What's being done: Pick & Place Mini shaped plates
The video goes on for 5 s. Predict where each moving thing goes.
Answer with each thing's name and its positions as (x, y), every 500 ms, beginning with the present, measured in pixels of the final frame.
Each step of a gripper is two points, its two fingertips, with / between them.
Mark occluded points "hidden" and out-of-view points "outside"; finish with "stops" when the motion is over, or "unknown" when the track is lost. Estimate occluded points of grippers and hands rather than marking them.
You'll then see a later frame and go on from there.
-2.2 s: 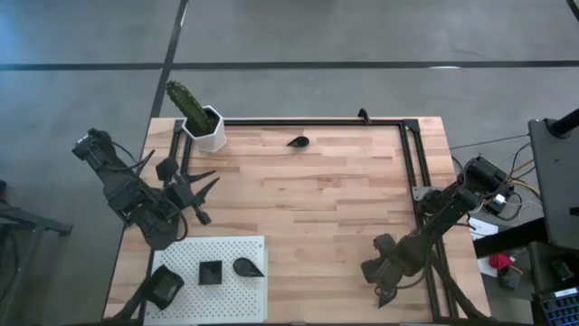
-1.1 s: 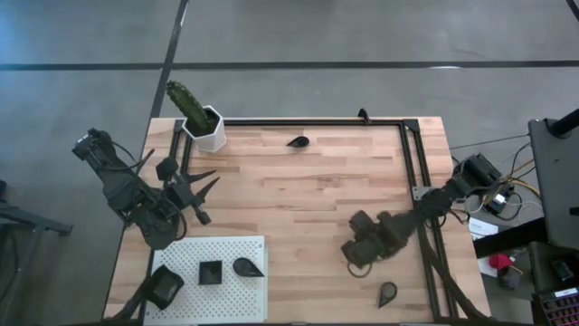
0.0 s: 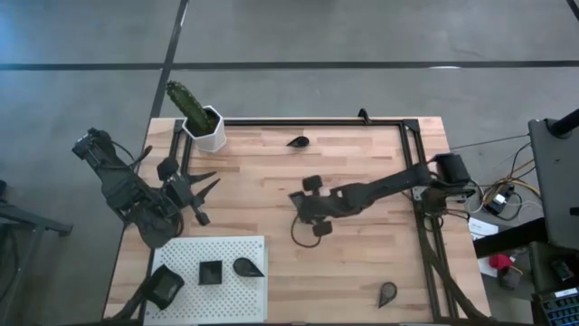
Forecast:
small black square plate: (299, 200) (286, 203) (283, 202) stops
robot's left gripper: (217, 173)/(220, 178) (217, 173)/(220, 178) (217, 174)/(220, 179) (217, 174)/(220, 179) (221, 173)/(223, 178) (235, 163)/(238, 168) (260, 176)/(262, 180) (269, 186)/(271, 189) (276, 190)/(278, 193) (276, 194)/(278, 197) (278, 197)/(278, 197)
robot's right gripper: (302, 205)/(302, 205) (290, 206)/(290, 206) (288, 207)/(288, 207) (289, 208)/(287, 204) (290, 204)/(289, 200) (307, 197)/(306, 194) (324, 192)/(324, 188) (330, 190)/(330, 187) stops

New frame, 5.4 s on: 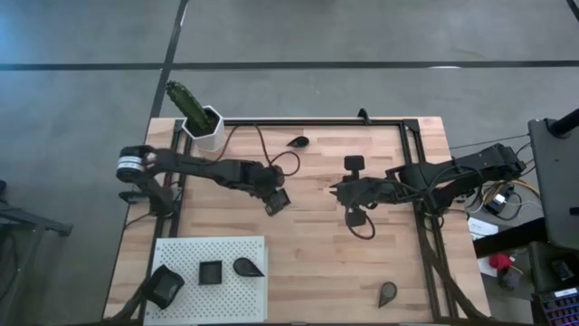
small black square plate: (280, 199) (260, 194) (227, 205) (209, 233) (208, 253) (209, 266) stops
robot's left gripper: (276, 193)/(276, 193) (259, 184)/(259, 184) (223, 198)/(223, 198) (208, 224)/(208, 224) (209, 244)/(209, 244) (207, 260)/(207, 260) stops

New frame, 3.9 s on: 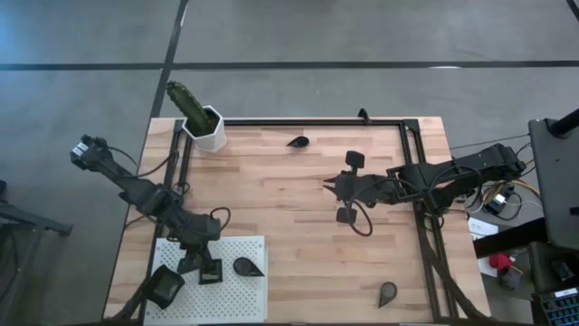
robot's left gripper: (210, 262)/(210, 262) (210, 261)/(210, 263) (209, 260)/(208, 265) (207, 260)/(206, 265) (206, 257)/(205, 262) (217, 245)/(216, 250) (233, 194)/(234, 200) (230, 177)/(233, 182) (228, 174)/(232, 179) (229, 178)/(232, 182) (229, 179)/(231, 183)
robot's right gripper: (324, 185)/(324, 182) (324, 185)/(324, 182) (324, 185)/(324, 182) (324, 185)/(324, 182) (324, 185)/(324, 182) (324, 185)/(324, 182) (325, 183)/(326, 180) (317, 159)/(318, 157) (300, 152)/(300, 150) stops

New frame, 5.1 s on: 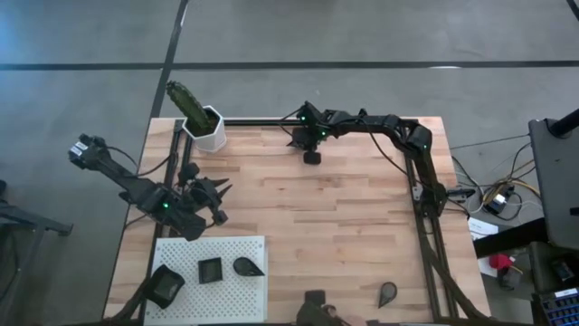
small black teardrop plate: (299, 142) (299, 143) (299, 143) (299, 145) (298, 153) (296, 158) (296, 158) (295, 160) (294, 166) (292, 172) (292, 193)
robot's right gripper: (298, 148)/(298, 146) (299, 146)/(299, 143) (300, 147)/(300, 145) (301, 148)/(300, 146) (299, 159)/(298, 157) (295, 165)/(294, 162) (291, 165)/(290, 162) (295, 166)/(294, 164) (296, 165)/(295, 163) (292, 173)/(292, 173) (291, 194)/(291, 194)

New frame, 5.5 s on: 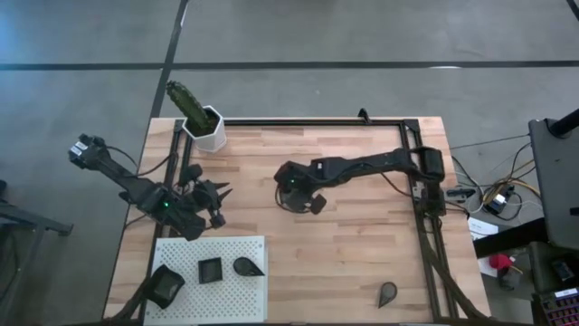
small black teardrop plate: (291, 199) (287, 197) (282, 196) (280, 195) (280, 196) (280, 197) (279, 197) (279, 197) (278, 196) (270, 195) (255, 210)
robot's left gripper: (229, 183)/(231, 188) (240, 189)/(241, 194) (264, 196)/(262, 202) (276, 201)/(274, 206) (276, 197)/(274, 202) (276, 198)/(274, 203) (276, 200)/(275, 204) (276, 202)/(276, 202) (277, 201)/(277, 201) (272, 203)/(272, 203) (256, 209)/(256, 209)
robot's right gripper: (288, 196)/(288, 196) (285, 200)/(285, 200) (284, 201)/(284, 201) (284, 201)/(284, 201) (284, 202)/(284, 202) (284, 204)/(284, 204) (283, 203)/(283, 203) (283, 203)/(283, 203) (283, 201)/(281, 199) (287, 194)/(282, 189) (295, 184)/(292, 179)

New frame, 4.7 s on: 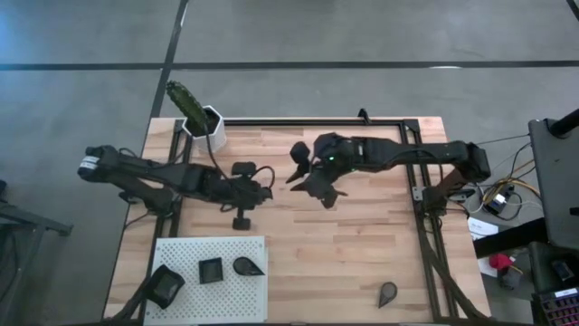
small black teardrop plate: (264, 194) (250, 221) (239, 246) (239, 264) stops
robot's left gripper: (265, 200)/(265, 200) (252, 223)/(252, 223) (242, 250)/(242, 250) (241, 268)/(241, 268) (241, 268)/(241, 268) (240, 267)/(240, 267) (237, 264)/(237, 265) (236, 261)/(237, 268) (227, 267)/(226, 274) stops

